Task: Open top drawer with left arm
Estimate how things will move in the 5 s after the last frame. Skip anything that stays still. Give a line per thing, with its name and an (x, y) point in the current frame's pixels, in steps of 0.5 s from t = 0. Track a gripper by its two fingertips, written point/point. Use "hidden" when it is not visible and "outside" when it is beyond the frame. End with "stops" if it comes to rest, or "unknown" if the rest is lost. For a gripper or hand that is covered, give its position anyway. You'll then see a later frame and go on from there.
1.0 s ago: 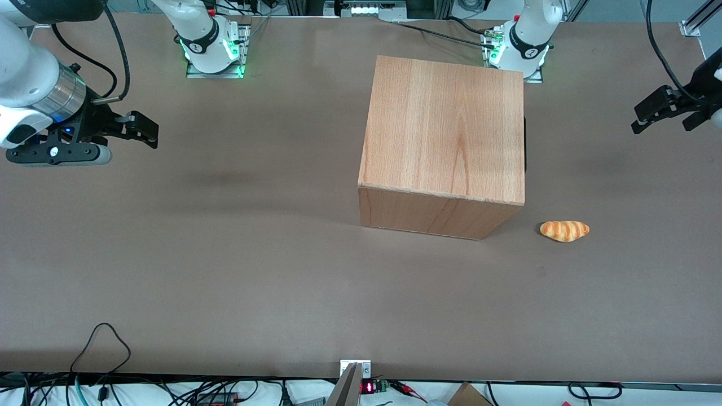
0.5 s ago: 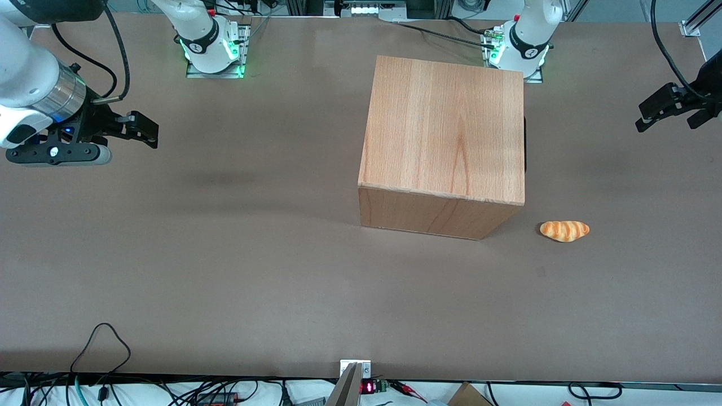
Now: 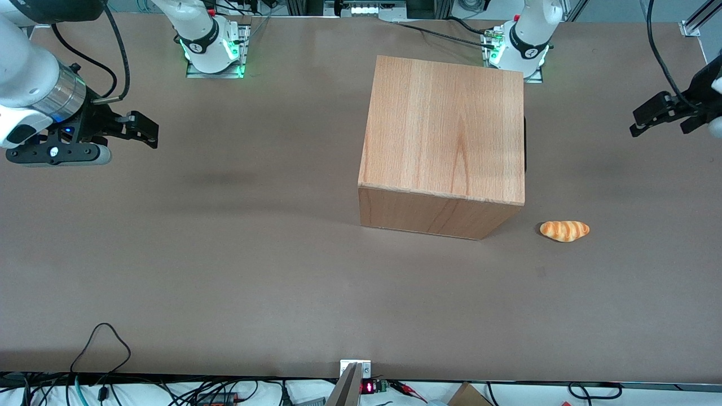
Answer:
wooden top drawer with black handle: (459, 147) (459, 147) (459, 147) (459, 147) (459, 147) (459, 147) (459, 147) (460, 147) (460, 147) (464, 147) (478, 149)
right gripper: (633, 135)/(631, 129) (596, 140)/(593, 133) (572, 143)/(570, 138) (550, 147)/(548, 144) (532, 151)/(530, 148) (527, 151)/(526, 149) (524, 151)/(523, 149) (524, 151)/(523, 149) (524, 150)/(523, 149) (527, 150)/(526, 149) (541, 152)/(540, 151)

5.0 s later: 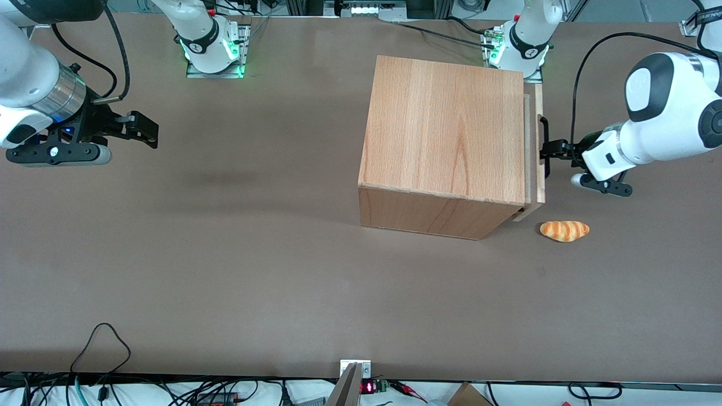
wooden top drawer with black handle: (479, 149) (500, 150) (518, 152) (528, 152) (535, 153) (542, 154) stops
right gripper: (543, 152)/(541, 151) (564, 153)/(563, 152) (583, 153)/(581, 152) (593, 153)/(592, 152) (601, 154)/(600, 152) (616, 157)/(615, 154) (635, 159)/(632, 154) (657, 156)/(653, 150) (665, 152)/(662, 145) (639, 149)/(636, 142) (645, 143)/(641, 135)

